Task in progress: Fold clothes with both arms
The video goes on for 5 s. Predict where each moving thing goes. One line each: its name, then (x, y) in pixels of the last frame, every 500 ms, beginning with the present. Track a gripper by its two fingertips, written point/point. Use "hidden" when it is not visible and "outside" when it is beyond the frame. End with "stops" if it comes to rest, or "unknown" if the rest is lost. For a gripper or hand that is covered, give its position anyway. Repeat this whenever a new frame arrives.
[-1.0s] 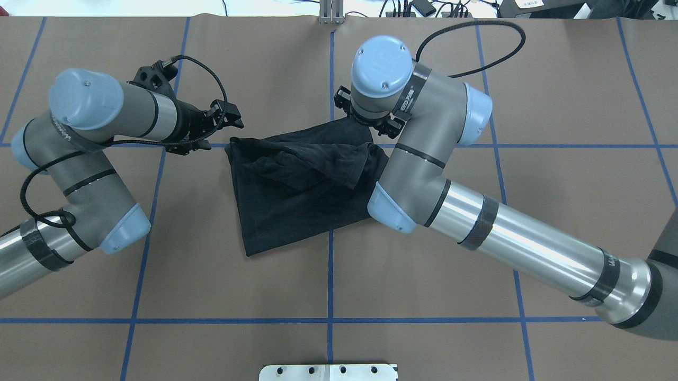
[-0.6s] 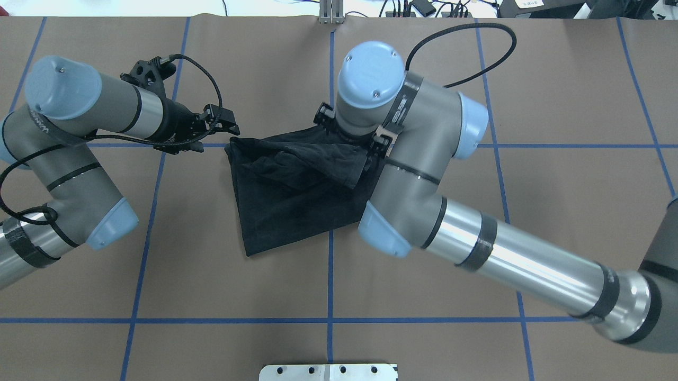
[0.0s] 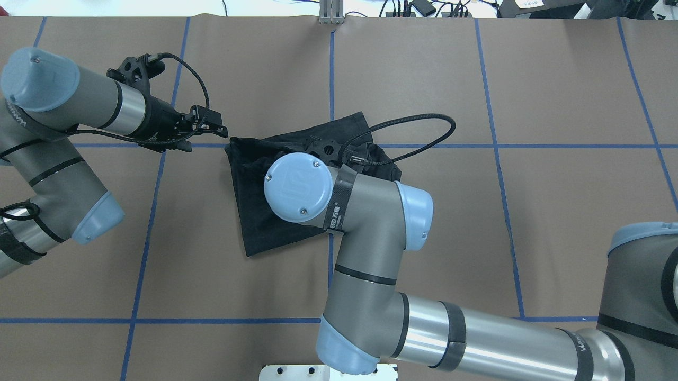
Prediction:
robot's left gripper: (193, 147)/(226, 134) (188, 149)/(222, 136) (188, 149)/(221, 136) (186, 152)/(219, 139) (185, 153)/(218, 140) (184, 153)/(218, 140) (184, 153)/(218, 140) (181, 153)/(215, 140) (180, 152)/(214, 139) (157, 141)/(193, 135) (78, 102)/(116, 114)
robot's right gripper: (300, 204)/(332, 216) (311, 192)/(311, 192) (320, 141)/(320, 141) (334, 91)/(334, 91) (319, 100)/(319, 100) (298, 134)/(311, 137) (296, 167)/(310, 170) (327, 140)/(327, 140) (339, 104)/(339, 104) (359, 86)/(363, 87) (443, 90)/(477, 89)

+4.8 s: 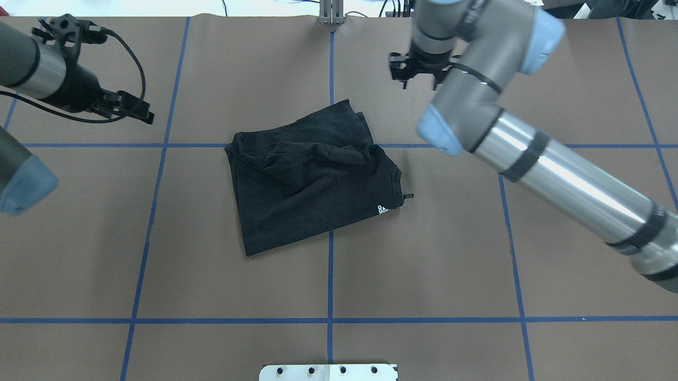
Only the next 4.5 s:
robot's left gripper: (111, 114)/(149, 120) outside/(32, 114) outside outside outside outside stops
robot's right gripper: (409, 87)/(434, 88) (528, 100)/(569, 95) (657, 125)/outside outside outside outside outside outside outside outside

